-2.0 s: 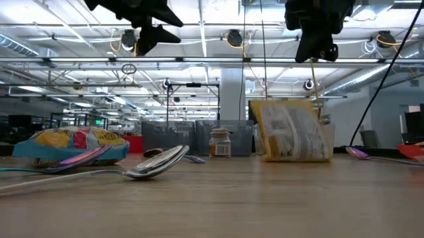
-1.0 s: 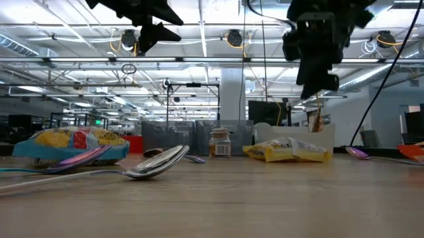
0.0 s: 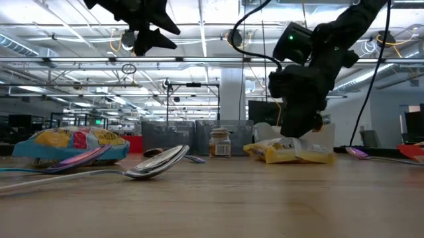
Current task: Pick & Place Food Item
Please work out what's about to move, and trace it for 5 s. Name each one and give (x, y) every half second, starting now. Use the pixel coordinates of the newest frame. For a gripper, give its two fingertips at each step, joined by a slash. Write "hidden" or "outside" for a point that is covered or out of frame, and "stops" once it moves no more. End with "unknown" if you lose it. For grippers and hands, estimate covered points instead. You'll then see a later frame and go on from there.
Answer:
yellow snack bag: (290, 151) (312, 153) (312, 153) (312, 153) (312, 153) (312, 153) (312, 153) (313, 152) (308, 148) (283, 131) (265, 114)
robot's right gripper: (287, 137)/(290, 145) (293, 109)/(297, 122) (296, 94)/(297, 108) (299, 130)/(299, 139) (313, 142)/(311, 150) (311, 148)/(310, 152) (311, 148)/(310, 151) (316, 157)/(315, 159) (311, 153)/(311, 153) (282, 105)/(282, 105) (276, 84)/(276, 84)

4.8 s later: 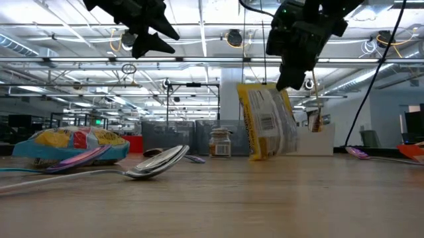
yellow snack bag: (268, 121) (261, 103) (254, 85) (242, 67) (232, 55) (231, 56) (233, 58) (228, 60) (214, 70) (211, 73) (218, 72)
robot's left gripper: (175, 52)/(179, 39) (195, 32)/(197, 21) (228, 31)/(230, 18) (234, 32)/(236, 19) (233, 35)/(235, 22) (229, 40)/(232, 30) (230, 35)/(231, 35) (226, 37)/(226, 37) (213, 51)/(213, 51) (208, 60)/(208, 60) (218, 57)/(218, 57)
robot's right gripper: (277, 89)/(277, 89) (274, 73)/(274, 73) (263, 56)/(263, 56) (248, 39)/(248, 39) (239, 29)/(239, 29) (239, 28)/(239, 28) (239, 28)/(239, 28) (239, 28)/(239, 32) (242, 25)/(245, 39) (241, 40)/(247, 50) (243, 58)/(251, 68)

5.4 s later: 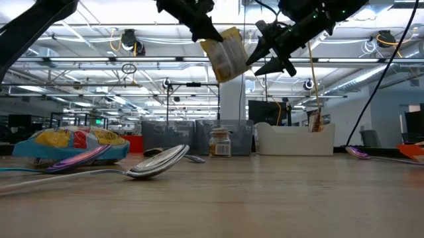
yellow snack bag: (226, 55) (201, 54) (189, 49) (190, 57) (210, 79) (223, 91) (223, 100) (220, 108) (221, 117) (222, 121) (224, 125)
robot's left gripper: (223, 39)/(223, 39) (201, 37)/(201, 37) (183, 25)/(183, 25) (190, 44)/(190, 44) (210, 62)/(210, 62) (225, 69)/(225, 69) (222, 85)/(222, 85) (222, 88)/(222, 88) (221, 99)/(221, 99) (224, 107)/(224, 107) (225, 107)/(225, 107)

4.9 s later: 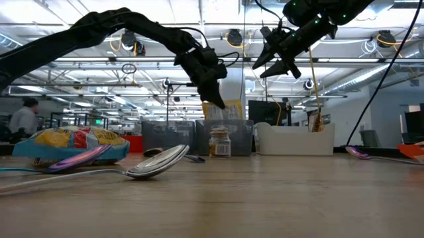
robot's left gripper: (225, 107)/(225, 107) (226, 106)/(226, 106) (225, 107)/(225, 105) (223, 86)/(225, 83) (195, 59)/(198, 56) (193, 49)/(196, 46) outside outside outside outside (130, 0)/outside
robot's right gripper: (253, 69)/(260, 77) (253, 69)/(260, 77) (253, 69)/(260, 77) (253, 69)/(260, 77) (254, 69)/(261, 77) (252, 66)/(258, 74) (251, 66)/(258, 74) (248, 59)/(253, 68) (243, 54)/(248, 64) (229, 65)/(236, 76) (198, 32)/(202, 49)

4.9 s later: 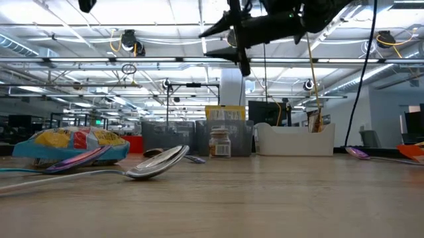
metal spoon with purple handle: (174, 156) (174, 156) (174, 156) (174, 156) (174, 156) (174, 156) (174, 156) (174, 156) (175, 154) (180, 144) (185, 134)
robot's left gripper: outside (134, 37)/(134, 25) (139, 56)/(138, 46) (142, 91)/(149, 83) (161, 110)/(174, 103) (167, 120)/(179, 114) (160, 139)/(174, 133) (161, 153)/(174, 148) (164, 160)/(176, 155) (168, 159)/(170, 158) (184, 129)/(184, 129)
robot's right gripper: (200, 37)/(204, 53) (198, 18)/(202, 37) outside/(229, 17) (222, 15)/(227, 30) (257, 22)/(263, 29) (275, 23)/(278, 30) (279, 41)/(282, 49) stops

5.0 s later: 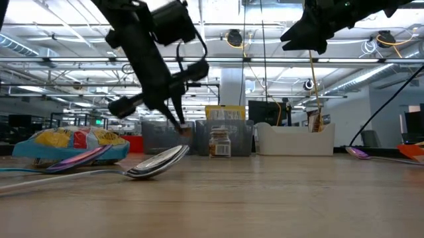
metal spoon with purple handle: (185, 134) (203, 64) (218, 5) (215, 16) (231, 32) (229, 30) (228, 29) (228, 26) (231, 22) (236, 21) (241, 20)
robot's left gripper: (184, 129)/(184, 129) (197, 47)/(197, 47) (214, 1)/(214, 1) (212, 15)/(213, 15) (227, 28)/(227, 27) (227, 24)/(227, 24) (226, 25)/(226, 25) (226, 26)/(226, 24) (229, 19)/(232, 9) (229, 20)/(233, 1) (235, 22)/(236, 18)
robot's right gripper: (281, 40)/(283, 49) (278, 10)/(275, 24) outside/(250, 8) (238, 6)/(235, 23) (230, 19)/(229, 36) (230, 21)/(229, 36) (230, 23)/(230, 24) (230, 23)/(230, 24) (231, 17)/(231, 17) (232, 11)/(232, 11) (232, 11)/(232, 11)

